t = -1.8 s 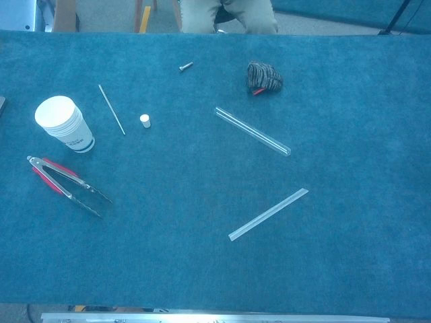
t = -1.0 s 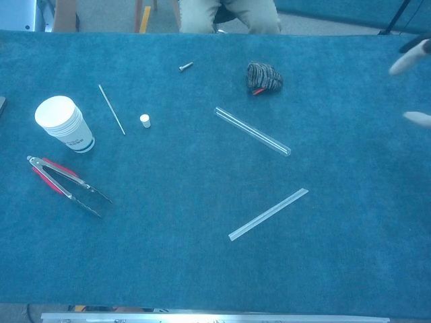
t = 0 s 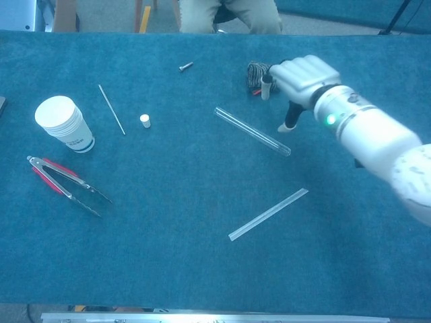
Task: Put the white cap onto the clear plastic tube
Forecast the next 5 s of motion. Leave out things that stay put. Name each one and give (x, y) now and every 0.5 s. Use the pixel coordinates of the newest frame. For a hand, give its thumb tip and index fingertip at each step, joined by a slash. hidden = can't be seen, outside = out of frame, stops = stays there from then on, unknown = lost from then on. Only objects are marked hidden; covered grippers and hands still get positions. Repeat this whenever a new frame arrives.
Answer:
clear plastic tube: (253, 131) (253, 131) (253, 131) (253, 132) (248, 133) (244, 133) (243, 133) (243, 135) (244, 135) (243, 134) (248, 119)
right robot hand: (279, 130)/(265, 98) (267, 139)/(254, 111) (266, 144)/(255, 120) (265, 146)/(256, 127) (259, 142)/(251, 129) (252, 134)/(246, 128) (248, 137)/(242, 129) (246, 143)/(239, 129) (244, 139)/(240, 130) (243, 138)/(239, 129) (250, 124)/(244, 115)

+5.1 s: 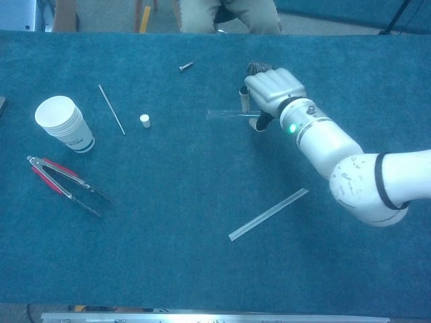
clear plastic tube: (249, 115) (273, 91) (297, 66) (313, 63) (318, 62) (321, 62) (324, 65) (327, 65) stops
left robot hand: outside outside (18, 95)/(40, 55) (95, 112)/(115, 76) (124, 119)/(138, 94) (142, 123)/(151, 106) (143, 124)/(151, 108) (147, 124)/(154, 111) (146, 124)/(151, 113) stops
right robot hand: (251, 121)/(246, 112) (275, 98)/(269, 87) (301, 74)/(294, 63) (315, 70)/(308, 59) (320, 69)/(313, 58) (324, 69)/(317, 58) (326, 71)/(319, 61) (330, 71)/(322, 61) stops

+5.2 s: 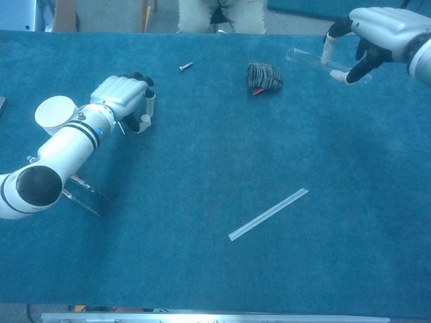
clear plastic tube: (329, 66) (324, 69) (282, 80) (246, 91) (227, 93) (209, 90) (192, 88) (181, 87) (176, 87) (173, 87) (171, 87)
small white cap: (146, 120) (148, 110) (117, 66) (86, 38) (91, 36) (95, 36) (109, 41) (123, 45) (130, 47) (133, 49) (135, 50)
left robot hand: (147, 124)/(150, 115) (147, 114)/(152, 104) (115, 71)/(120, 59) (83, 42)/(87, 28) (88, 40)/(92, 26) (91, 38)/(96, 24) (105, 43)/(110, 31) (119, 47)/(125, 35) (127, 48)/(132, 37) (129, 51)/(133, 39) (131, 54)/(133, 42)
right robot hand: (332, 73)/(325, 63) (327, 76)/(320, 65) (287, 89)/(279, 79) (252, 100)/(245, 90) (232, 102)/(226, 92) (212, 100)/(207, 90) (196, 98)/(192, 87) (185, 97)/(180, 86) (179, 96)/(176, 85) (177, 96)/(173, 86) (175, 97)/(171, 87)

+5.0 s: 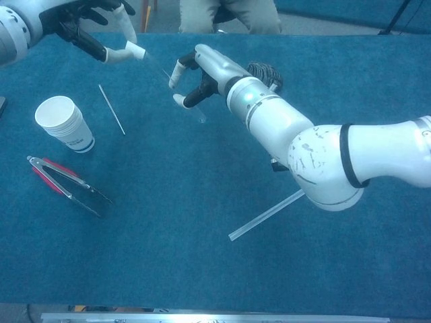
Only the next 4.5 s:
clear plastic tube: (171, 87) (173, 88) (173, 89) (175, 88) (185, 88) (197, 103) (208, 129) (207, 143) (210, 145) (210, 145)
small white cap: (135, 50) (133, 54) (135, 59) (135, 60) (140, 64) (152, 92) (166, 132) (164, 155) (166, 159) (166, 159)
left robot hand: (131, 54)/(133, 42) (130, 56)/(133, 45) (133, 60)/(136, 50) (131, 61)/(139, 43) (113, 55)/(127, 18) (77, 48)/(91, 5) (34, 40)/(46, 1) (16, 42)/(27, 0) (11, 46)/(22, 0) outside
right robot hand: (175, 97)/(171, 87) (176, 98)/(172, 87) (176, 98)/(172, 88) (176, 96)/(172, 86) (187, 94)/(183, 85) (200, 108)/(196, 100) (212, 133)/(208, 125) (208, 146)/(202, 138) (213, 140)/(203, 123) (235, 114)/(222, 92)

